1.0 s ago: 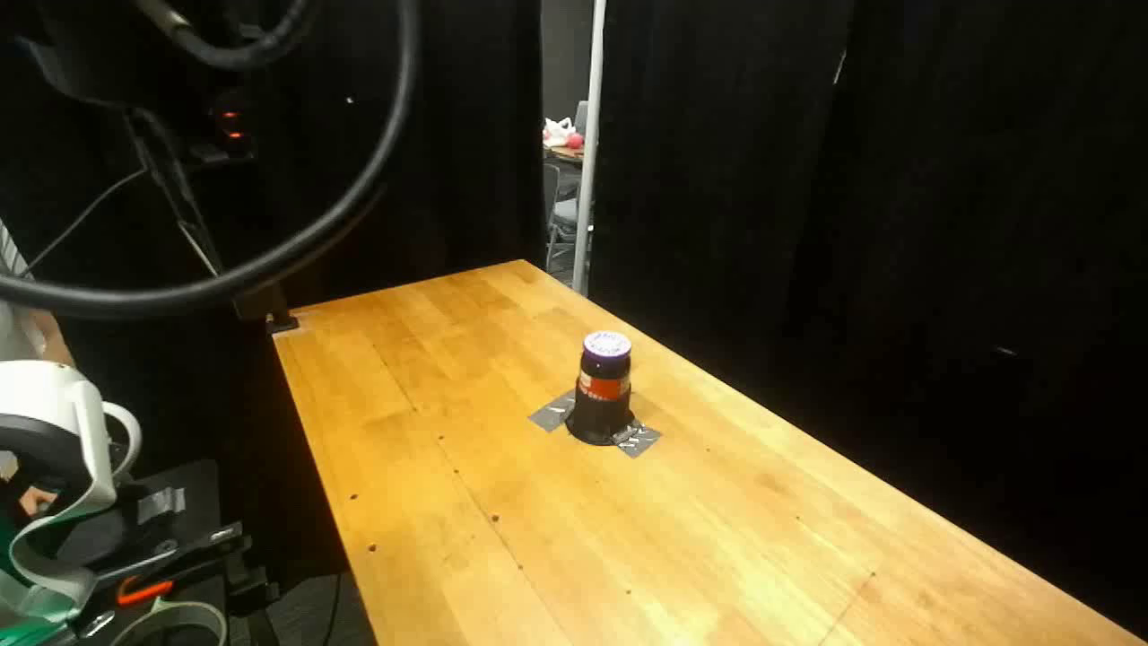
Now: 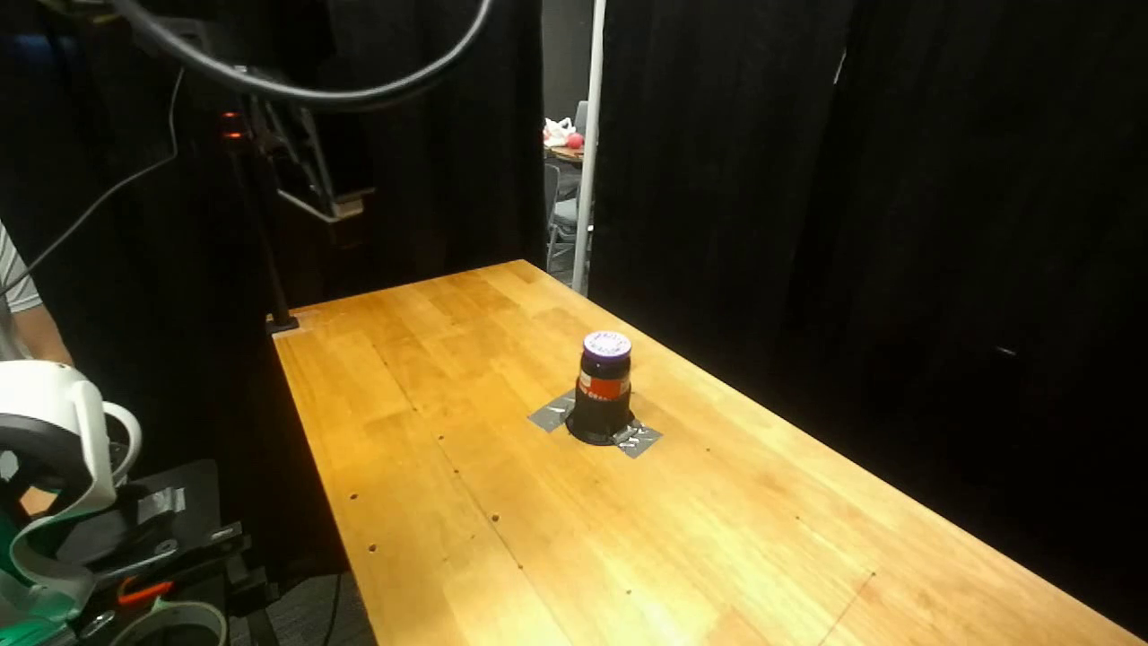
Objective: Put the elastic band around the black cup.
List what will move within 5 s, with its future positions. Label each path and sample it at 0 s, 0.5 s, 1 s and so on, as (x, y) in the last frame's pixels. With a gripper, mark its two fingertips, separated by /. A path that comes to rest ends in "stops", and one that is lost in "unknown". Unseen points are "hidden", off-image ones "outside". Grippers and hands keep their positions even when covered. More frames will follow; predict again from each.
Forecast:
thin elastic band: (319, 208) (458, 214) (553, 260) (598, 299) (617, 329) (622, 350) (616, 360) (609, 364) (597, 368) (592, 366) (593, 359)
gripper: (355, 243)/(306, 204) (484, 231)/(436, 206) (583, 281)/(536, 260) (631, 318)/(584, 297) (648, 349)/(601, 326) (645, 372)/(600, 345) (640, 381)/(597, 353) (631, 384)/(591, 351) (615, 389)/(575, 353) (592, 393)/(570, 374) (583, 376)/(581, 375)

